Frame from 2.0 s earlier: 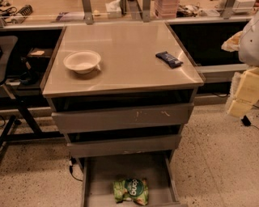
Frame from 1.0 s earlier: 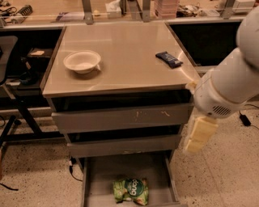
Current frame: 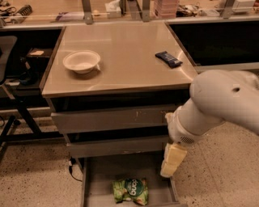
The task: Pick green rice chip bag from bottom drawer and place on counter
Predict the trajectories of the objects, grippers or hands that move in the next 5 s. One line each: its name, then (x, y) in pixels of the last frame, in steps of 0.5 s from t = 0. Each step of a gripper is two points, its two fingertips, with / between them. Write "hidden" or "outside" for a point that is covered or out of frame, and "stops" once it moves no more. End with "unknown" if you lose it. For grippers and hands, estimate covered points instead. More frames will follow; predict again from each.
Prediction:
robot gripper with yellow fingers: (165, 175)/(166, 116) (159, 183)/(163, 128) (153, 190)/(159, 140) (146, 189)/(152, 143) (143, 189)/(148, 146) (139, 192)/(143, 151) (132, 199)/(136, 160) (130, 204)/(135, 166) (129, 205)/(135, 171) (130, 205)/(135, 177) (130, 205)/(135, 180)

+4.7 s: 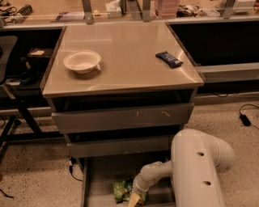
robot gripper with yellow fingers: (130, 205)/(135, 178) (129, 205)/(134, 179) (128, 205)/(133, 177) (128, 205)/(133, 178) (128, 204)/(133, 178) (128, 204)/(133, 180) (129, 205)/(133, 184) (128, 203)/(132, 187) (129, 199)/(131, 191) (129, 199)/(131, 192) (131, 195)/(133, 188)

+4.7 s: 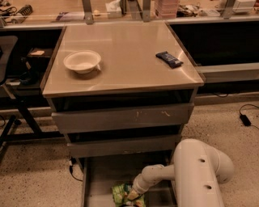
green rice chip bag: (129, 196) (131, 191) (137, 185) (143, 181) (144, 180) (148, 175) (152, 167) (153, 162) (153, 153) (153, 139) (153, 125)
robot gripper with yellow fingers: (129, 199)/(131, 192) (132, 193)/(133, 186) (138, 188)/(140, 181) (143, 184)/(145, 177) (144, 182)/(146, 175) (148, 177)/(150, 171) (151, 169)/(154, 163) (152, 164)/(155, 157) (152, 156)/(155, 149) (152, 143)/(155, 136) (152, 129)/(156, 122)

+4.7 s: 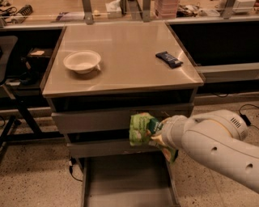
green rice chip bag: (153, 134) (153, 120) (153, 106) (153, 92) (151, 78) (146, 62) (140, 54) (133, 48) (131, 41) (131, 44) (133, 51)
robot gripper with yellow fingers: (152, 138)/(155, 131) (152, 124)/(156, 117) (152, 110)/(156, 103) (152, 96)/(155, 89) (149, 81)/(153, 75) (145, 66)/(148, 59) (140, 57)/(142, 51) (133, 51)/(135, 45) (131, 44)/(134, 38) (130, 46)/(133, 38) (129, 48)/(134, 36)

